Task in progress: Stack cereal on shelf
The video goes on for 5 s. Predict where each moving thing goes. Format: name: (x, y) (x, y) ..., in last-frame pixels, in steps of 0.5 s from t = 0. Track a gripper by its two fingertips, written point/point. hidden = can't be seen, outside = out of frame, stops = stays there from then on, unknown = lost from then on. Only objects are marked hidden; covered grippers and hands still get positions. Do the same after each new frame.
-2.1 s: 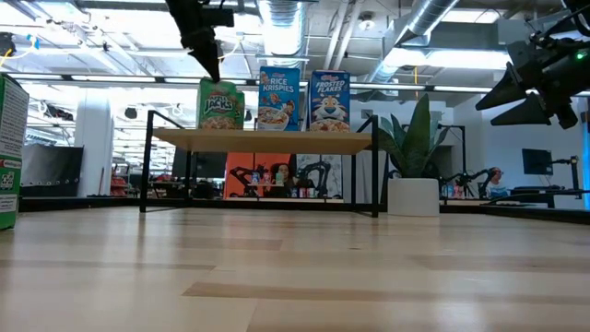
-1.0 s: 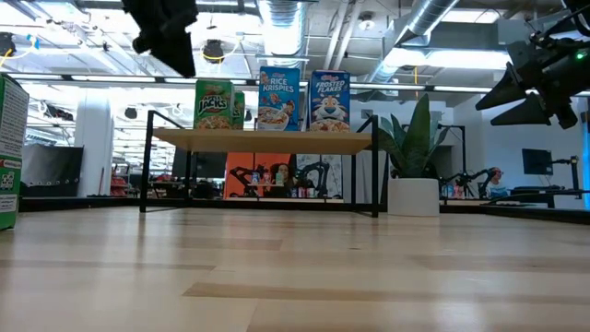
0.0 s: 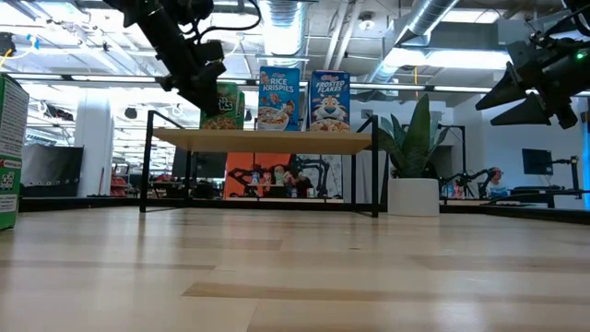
green Apple Jacks cereal box: (2, 152) (2, 152) (2, 152) (2, 152) (2, 152) (2, 152) (2, 152) (2, 152) (1, 152) (8, 140) (103, 104)
robot's left gripper: (215, 111)/(218, 111) (221, 106)/(224, 106) (208, 45)/(210, 26) outside outside outside outside outside outside outside (85, 55)/(79, 39)

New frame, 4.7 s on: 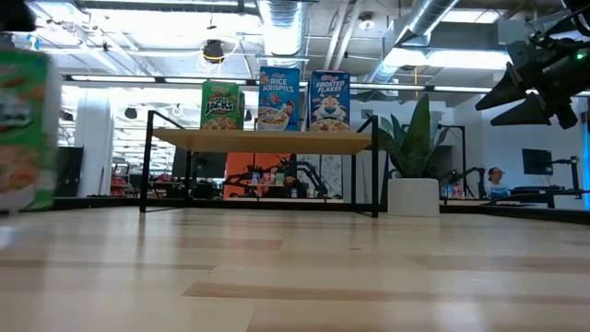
green Apple Jacks cereal box: (13, 132) (162, 86) (224, 54) (206, 67) (210, 74) (214, 81) (212, 87) (214, 91) (213, 100) stops
robot's left gripper: outside (141, 53)/(141, 41) (204, 32)/(207, 24) (194, 42)/(195, 38) (206, 67)/(203, 65) (211, 61)/(207, 61) (209, 63)/(205, 62) (210, 71)/(205, 69) (210, 79)/(206, 78) stops

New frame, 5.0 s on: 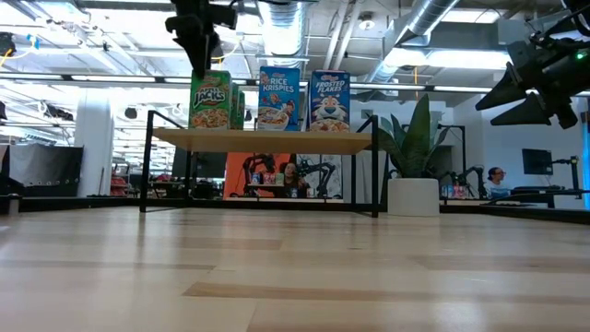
robot's left gripper: (210, 78)/(203, 78) (205, 51)/(203, 50) (210, 18)/(214, 16) (207, 2)/(207, 2) (217, 71)/(217, 70) (187, 54)/(187, 53) (169, 98)/(169, 97) (166, 115)/(166, 115) (163, 118)/(163, 117) (166, 117)/(166, 116) (164, 123)/(164, 122)
robot's right gripper: (476, 107)/(491, 122) (476, 107)/(491, 122) (476, 107)/(491, 122) (477, 107)/(493, 120) (477, 107)/(493, 120) (477, 107)/(493, 120) (476, 105)/(491, 119) (464, 62)/(466, 82) (468, 56)/(463, 80) (476, 74)/(464, 92) (476, 74)/(464, 93)

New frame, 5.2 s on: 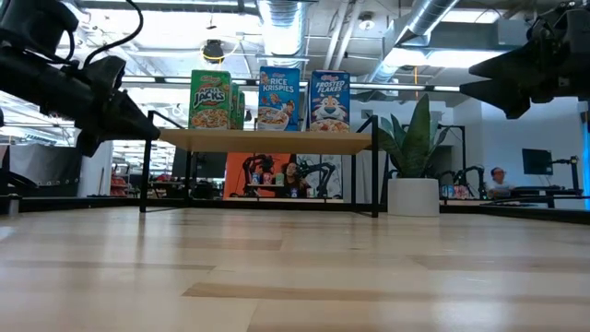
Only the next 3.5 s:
robot's left gripper: (159, 133)/(160, 132) (159, 93)/(159, 93) (148, 103)/(148, 102) stops

